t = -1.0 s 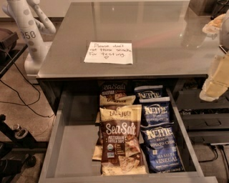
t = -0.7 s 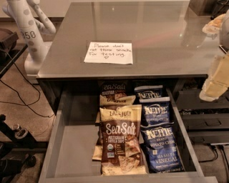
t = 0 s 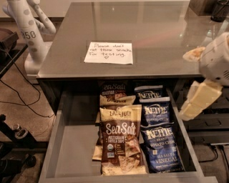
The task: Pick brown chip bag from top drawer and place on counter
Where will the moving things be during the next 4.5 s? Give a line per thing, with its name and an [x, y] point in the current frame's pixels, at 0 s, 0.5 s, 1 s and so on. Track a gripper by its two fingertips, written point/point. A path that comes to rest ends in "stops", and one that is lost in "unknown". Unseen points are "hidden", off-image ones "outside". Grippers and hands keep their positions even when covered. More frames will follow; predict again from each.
robot gripper: [183, 118]/[184, 57] [160, 127]/[162, 73] [137, 137]/[140, 89] [136, 140]/[137, 92] [135, 142]/[135, 94] [134, 145]/[130, 97] [132, 148]/[125, 100] [131, 148]/[123, 106] [131, 145]/[126, 114] [131, 142]/[129, 120]

